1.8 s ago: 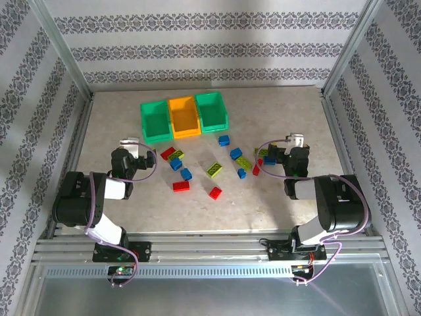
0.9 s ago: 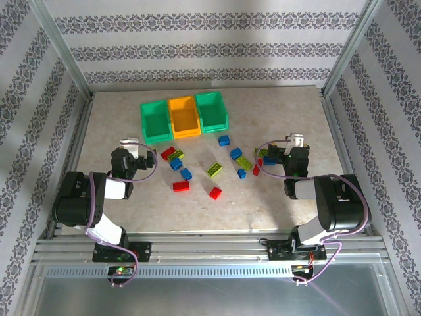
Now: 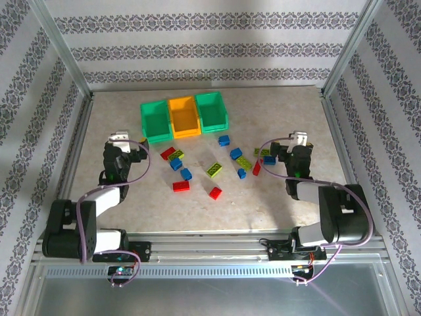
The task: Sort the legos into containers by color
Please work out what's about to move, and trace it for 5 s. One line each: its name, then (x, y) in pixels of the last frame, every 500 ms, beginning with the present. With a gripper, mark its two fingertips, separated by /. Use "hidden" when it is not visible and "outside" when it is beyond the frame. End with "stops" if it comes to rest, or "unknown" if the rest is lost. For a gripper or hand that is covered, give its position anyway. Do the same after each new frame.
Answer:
robot's left gripper: (118, 140)/(142, 139) (114, 146)/(137, 142) (148, 152)/(171, 150) (158, 165)/(180, 162) (162, 163)/(183, 160) (163, 164)/(179, 162) (165, 166)/(174, 165) (165, 163)/(174, 162) (156, 132)/(165, 131) (150, 128)/(159, 126) (149, 131)/(161, 128)
robot's right gripper: (278, 140)/(301, 143) (282, 139)/(306, 145) (278, 153)/(302, 160) (277, 157)/(301, 165) (275, 158)/(299, 166) stops

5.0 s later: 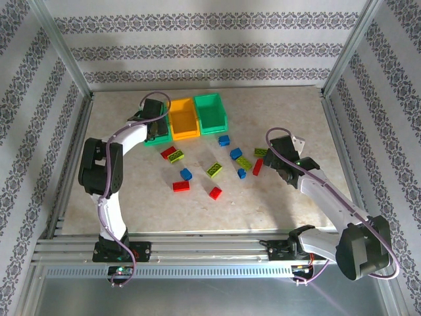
robot's left gripper: (149, 131)/(161, 128) (148, 132)/(165, 128) (166, 155)/(183, 154) (175, 174)/(194, 176) (182, 180)/(198, 182) (183, 177)/(197, 179) (184, 168)/(196, 170) (180, 167)/(194, 168) (180, 173)/(190, 173) (181, 172)/(188, 172) (156, 133)/(164, 132)

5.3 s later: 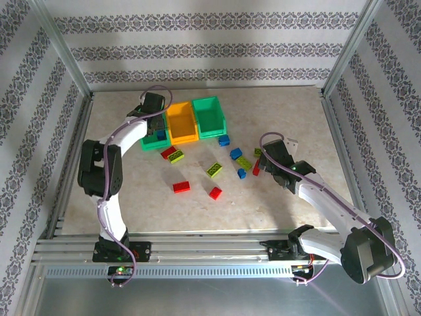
robot's left gripper: (148, 124)/(155, 123) (145, 125)/(158, 123) (138, 122)/(157, 119) (186, 140)/(209, 140) (211, 142)/(233, 142) (217, 140)/(236, 138) (216, 141)/(233, 140) (217, 139)/(231, 139) (219, 139)/(227, 139) (215, 146)/(224, 145) (203, 139)/(213, 139)
robot's right gripper: (267, 159)/(291, 167) (266, 157)/(290, 165) (266, 158)/(290, 165) (272, 157)/(296, 166) (275, 160)/(299, 169) (278, 161)/(302, 170) stops

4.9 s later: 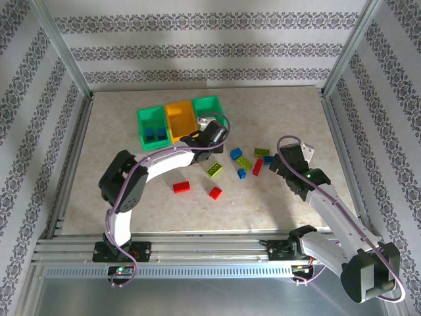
lime green lego brick: (214, 170) (214, 170) (214, 170) (214, 170) (214, 170) (214, 170) (214, 170) (214, 170) (209, 167) (196, 150) (187, 137)
robot's left gripper: (208, 142)/(217, 142) (174, 135)/(184, 135) (146, 130)/(156, 128) (147, 124)/(156, 123) (143, 124)/(158, 121) (132, 130)/(155, 124) (125, 151)/(148, 143) (127, 152)/(150, 144) (130, 152)/(152, 143) (132, 152)/(154, 144) (134, 153)/(155, 145)
robot's right gripper: (280, 162)/(303, 172) (279, 162)/(302, 172) (273, 162)/(296, 171) (269, 162)/(293, 170) (262, 162)/(286, 169) (225, 165)/(248, 168) (208, 172)/(228, 174) (205, 170)/(222, 172) (204, 167)/(213, 167) (196, 155)/(202, 155) (182, 128)/(187, 127)

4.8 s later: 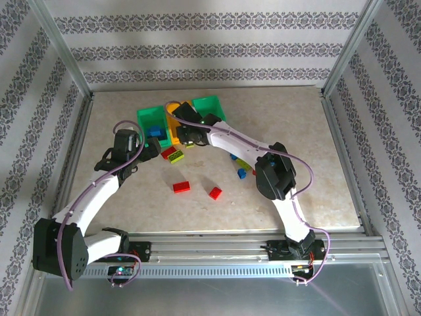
lime green lego brick: (188, 140) (184, 133) (181, 127) (178, 126) (178, 126) (178, 126) (178, 126) (178, 126) (178, 126) (178, 126) hidden
robot's left gripper: (133, 153)/(154, 145) (135, 153)/(156, 146) (136, 154)/(157, 146) (138, 154)/(159, 147) (153, 169)/(174, 162) (161, 169)/(181, 161) (165, 160)/(185, 151) (166, 159)/(184, 150) (169, 160)/(181, 153) (170, 162)/(182, 156) (178, 153)/(192, 149)
robot's right gripper: (185, 136)/(190, 135) (182, 121)/(187, 120) (179, 119)/(189, 117) (182, 116)/(197, 113) (211, 135)/(234, 134) (233, 148)/(257, 152) (239, 151)/(263, 155) (244, 152)/(268, 156) (245, 153)/(269, 158) (247, 154)/(271, 159) (249, 152)/(273, 158)

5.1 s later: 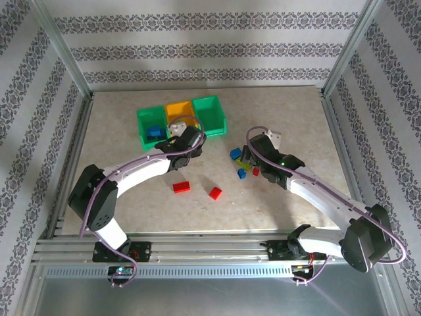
lime green lego brick: (244, 163) (244, 163) (244, 163) (244, 163) (244, 163) (244, 163) (242, 164) (239, 166) (229, 162) (210, 146) (192, 131)
robot's left gripper: (179, 149)/(193, 145) (178, 126)/(192, 125) (174, 128)/(191, 125) (172, 129)/(190, 126) (157, 137)/(180, 131) (141, 153)/(164, 145) (140, 152)/(163, 144) (139, 154)/(161, 145) (136, 156)/(158, 146) (134, 159)/(155, 147) (135, 159)/(155, 148)
robot's right gripper: (249, 152)/(273, 158) (252, 153)/(276, 160) (253, 154)/(277, 161) (254, 156)/(274, 162) (245, 162)/(262, 164) (237, 162)/(253, 161) (238, 163)/(252, 161) (236, 167)/(246, 165) (227, 169)/(233, 167) (206, 148)/(211, 147) (188, 128)/(194, 127)

